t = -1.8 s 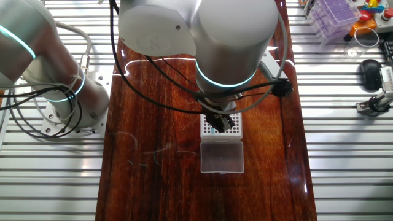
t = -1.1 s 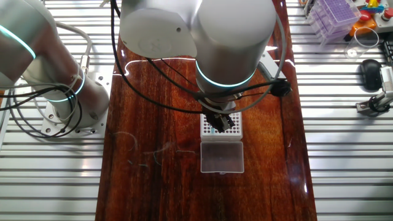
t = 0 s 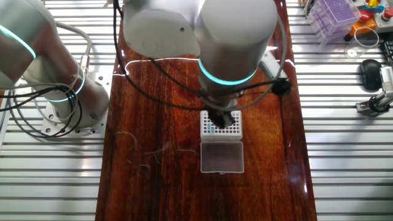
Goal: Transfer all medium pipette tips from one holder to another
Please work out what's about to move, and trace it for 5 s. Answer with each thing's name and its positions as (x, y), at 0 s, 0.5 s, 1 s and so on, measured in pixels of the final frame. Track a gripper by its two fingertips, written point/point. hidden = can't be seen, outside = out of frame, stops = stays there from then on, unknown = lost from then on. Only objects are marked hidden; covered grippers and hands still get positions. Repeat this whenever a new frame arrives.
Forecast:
gripper: (212, 116)/(216, 122) (220, 88)/(223, 94) (220, 64)/(222, 70) (220, 65)/(220, 65) (218, 42)/(219, 43) (217, 25)/(218, 28) (219, 24)/(219, 24) (224, 18)/(226, 22) (223, 18)/(225, 23) (223, 20)/(225, 24) (224, 18)/(225, 19)

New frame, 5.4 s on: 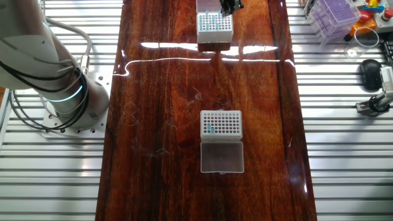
blue pipette tip: (222, 17) (221, 20) (218, 30) (215, 43) (211, 51) (207, 63) (204, 79) (207, 92) (209, 105) (210, 113) (210, 118)
gripper: (223, 12)/(224, 13) (222, 16)/(223, 17) (216, 34)/(217, 36) (216, 36)/(217, 37) (216, 37)/(217, 38) (206, 59)/(207, 60) (203, 70)/(204, 72) (204, 74)/(205, 76) (212, 99)/(212, 101) (211, 109)/(212, 110) (213, 113)/(214, 115)

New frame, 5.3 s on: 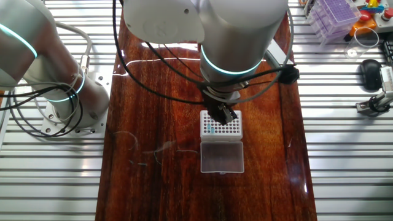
gripper: (212, 114)/(214, 116) (212, 117)/(213, 118) (212, 117)/(213, 119) (212, 117)/(214, 119) (211, 117)/(212, 119) (210, 117)/(211, 118) (210, 117)/(211, 119) (209, 115)/(212, 120) (212, 100)/(215, 106) (212, 69)/(214, 75) (212, 63)/(212, 64)

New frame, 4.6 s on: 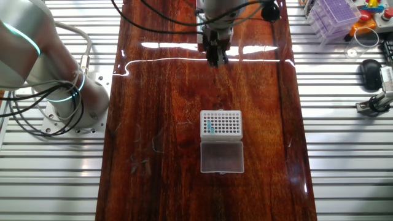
gripper: (211, 62)/(213, 67) (212, 63)/(212, 63) (214, 55)/(214, 55) (217, 29)/(219, 34) (219, 23)/(219, 23) (218, 24)/(220, 27) (218, 24)/(220, 29) (218, 23)/(220, 28) (217, 24)/(219, 28) (216, 26)/(219, 31) (217, 25)/(218, 27)

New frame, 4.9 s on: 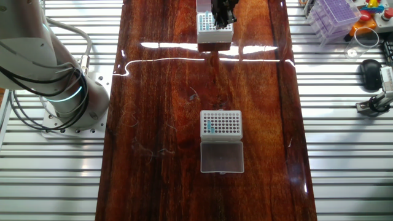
blue pipette tip: (217, 26) (216, 23) (217, 28) (216, 38) (214, 49) (210, 63) (207, 77) (207, 89) (211, 102) (214, 114) (213, 117)
gripper: (217, 26)/(218, 28) (218, 18)/(218, 19) (220, 22)/(221, 24) (216, 36)/(217, 37) (216, 36)/(217, 37) (212, 55)/(213, 56) (207, 78)/(207, 80) (213, 78)/(214, 80) (216, 99)/(217, 101) (218, 109)/(219, 111) (215, 112)/(216, 113)

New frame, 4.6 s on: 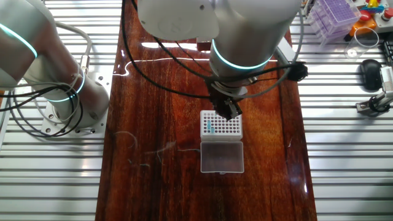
gripper: (217, 109)/(218, 111) (214, 112)/(215, 113) (212, 113)/(213, 115) stops

